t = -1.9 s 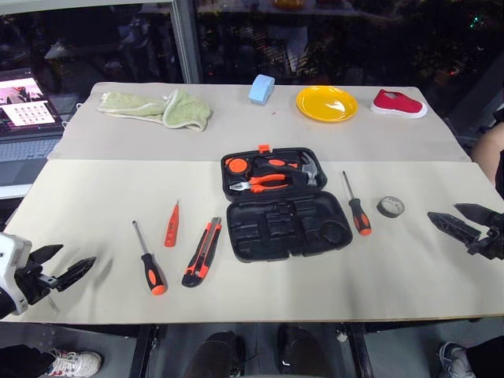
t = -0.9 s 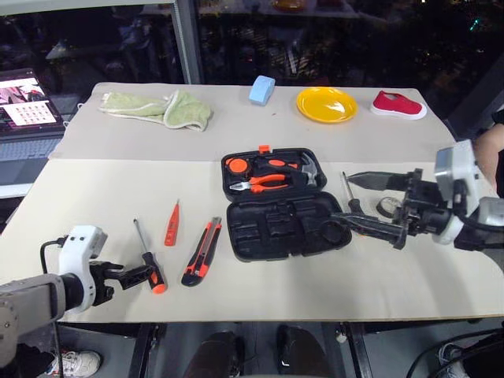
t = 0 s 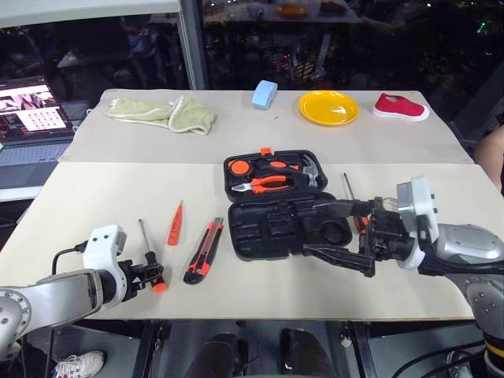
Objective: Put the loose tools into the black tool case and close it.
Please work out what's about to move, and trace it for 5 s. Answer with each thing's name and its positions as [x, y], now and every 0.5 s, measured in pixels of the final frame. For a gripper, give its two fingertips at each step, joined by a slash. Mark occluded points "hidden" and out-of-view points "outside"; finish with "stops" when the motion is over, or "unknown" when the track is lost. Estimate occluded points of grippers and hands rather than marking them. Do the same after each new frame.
black and orange screwdriver: [152, 261] [131, 256] [190, 192] [257, 198] [273, 202] [275, 198] [275, 198] [274, 197] [275, 197] [275, 198] [269, 197]
left gripper: [157, 271]/[164, 269] [131, 268]/[136, 267] [176, 198]/[181, 206] [242, 197]/[245, 204] [260, 201]/[261, 207] [266, 195]/[263, 207] [269, 193]/[266, 201] [271, 191]/[269, 195] [274, 191]/[273, 195] [276, 192]/[274, 196] [254, 168]/[249, 202]
right gripper: [313, 206]/[302, 247] [314, 205]/[304, 246] [341, 204]/[324, 239] [381, 209]/[354, 233] [393, 206]/[361, 228] [393, 205]/[361, 226] [390, 208]/[360, 228] [387, 210]/[358, 231] [388, 211]/[358, 231] [388, 218]/[357, 235] [501, 268]/[454, 268]

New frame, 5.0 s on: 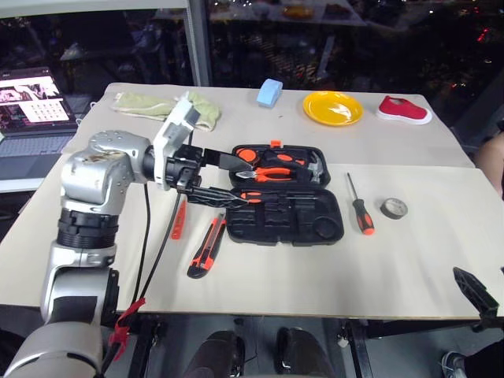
black and orange screwdriver: [269, 197] [267, 197] [264, 197] [263, 198] [263, 198] [262, 198] stops
black and orange screwdriver: [361, 209] [357, 208] [354, 206] [354, 198] [304, 198] [291, 200] [288, 202] stops
orange voltage tester pen: [180, 219] [176, 221] [172, 223] [169, 224] stops
black and orange utility knife: [207, 246] [204, 248] [201, 250] [198, 251] stops
black tool case: [283, 196] [279, 196] [275, 196] [273, 195] stops
left gripper: [254, 168]/[249, 202] [241, 171]/[240, 206] [229, 173]/[231, 210] [219, 175]/[224, 212] [214, 170]/[221, 207] [212, 170]/[219, 207] [211, 171]/[218, 208] stops
right gripper: [501, 268]/[454, 268] [454, 248]/[416, 249] [406, 228]/[379, 231] [373, 206]/[354, 210] [319, 194]/[313, 208] [306, 190]/[304, 210] [303, 189]/[302, 213] [299, 182]/[298, 210] [291, 188]/[291, 207] [283, 193]/[283, 204] [277, 197]/[277, 202]

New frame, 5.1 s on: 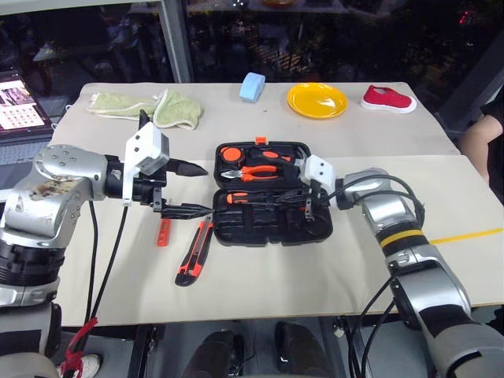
black and orange screwdriver: [258, 198] [259, 198] [257, 198] [259, 198] [261, 198] [262, 198] [264, 198] [266, 196] stops
black and orange screwdriver: [285, 203] [287, 205] [286, 204] [287, 204] [289, 204] [291, 204] [291, 204] [293, 204] [295, 204] stops
orange voltage tester pen: [165, 225] [166, 225] [164, 226] [165, 225] [167, 224] [169, 223] [169, 222] [184, 187] [249, 204] [262, 206] [258, 207]
black tool case: [269, 195] [270, 196] [269, 195] [270, 195] [272, 195] [273, 195] [274, 195] [276, 195] stops
left gripper: [209, 173]/[215, 210] [212, 176]/[217, 213] [193, 194]/[203, 226] [184, 202]/[195, 228] [175, 209]/[186, 231] [170, 215]/[181, 232] [166, 220]/[173, 229] [178, 190]/[183, 196] [235, 200]/[234, 209] [250, 202]/[250, 211] [249, 203]/[248, 211]
right gripper: [276, 197]/[276, 202] [276, 202]/[276, 206] [302, 181]/[296, 203] [295, 185]/[285, 211] [289, 189]/[274, 218] [285, 191]/[267, 222] [287, 195]/[270, 231] [300, 204]/[283, 239] [313, 207]/[291, 241] stops

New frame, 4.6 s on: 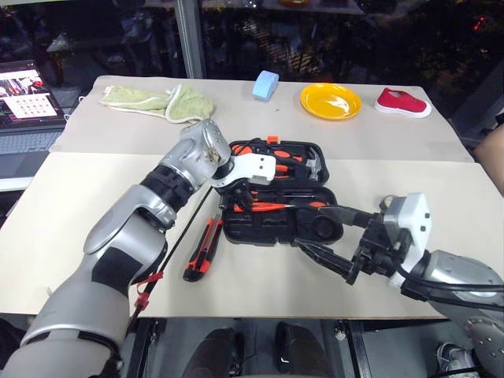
left gripper: [250, 202]/[250, 211] [248, 204]/[247, 211] [246, 205]/[245, 212] [244, 205]/[243, 212] [239, 205]/[239, 213] [250, 207]/[249, 215] [252, 207]/[251, 215] [255, 207]/[253, 213] [258, 206]/[256, 211] stops
right gripper: [317, 208]/[294, 240] [316, 207]/[292, 239] [315, 206]/[290, 237] [314, 205]/[290, 236] [315, 205]/[290, 235] [317, 203]/[291, 232] [317, 201]/[291, 230] [318, 201]/[292, 230] stops

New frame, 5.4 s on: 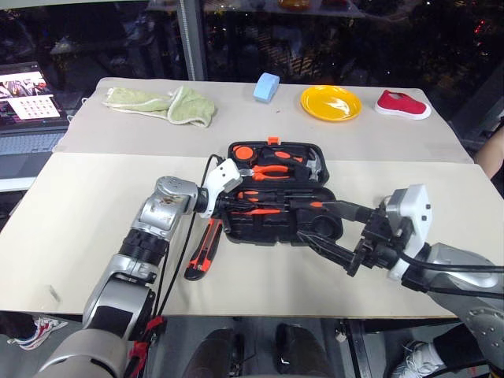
left gripper: [258, 205]/[257, 209] [255, 208]/[253, 212] [252, 211]/[250, 215] [248, 213]/[247, 217] [251, 192]/[250, 196] [252, 201]/[250, 205] [251, 205]/[249, 209] [248, 206]/[246, 209] [248, 206]/[247, 209] [255, 213]/[254, 216] [257, 205]/[255, 209]

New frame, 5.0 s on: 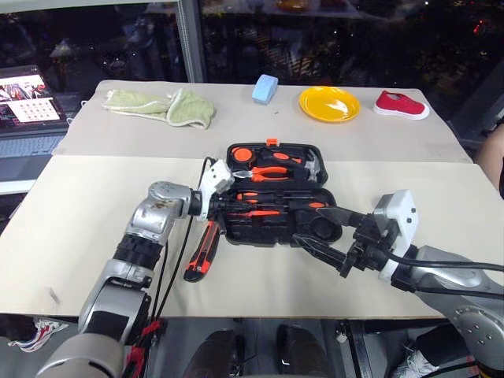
black and orange utility knife: [204, 249] [203, 250] [202, 250] [201, 250] [206, 249] [202, 249] [200, 248] [193, 246] [235, 178] [270, 229] [271, 229]
left gripper: [257, 205]/[255, 209] [255, 204]/[254, 208] [237, 200]/[239, 209] [219, 195]/[225, 211] [153, 212]/[167, 234] [184, 245]/[200, 258] [197, 251]/[208, 258] [191, 248]/[198, 255] [227, 173]/[229, 191] [256, 222]/[254, 239] [257, 221]/[255, 238]
right gripper: [317, 209]/[292, 235] [316, 209]/[291, 235] [318, 208]/[295, 234] [320, 206]/[299, 233] [325, 209]/[309, 241] [318, 226]/[301, 258] [309, 227]/[290, 259] [307, 222]/[288, 254] [316, 221]/[298, 254] [333, 225]/[311, 254] [329, 221]/[307, 250]

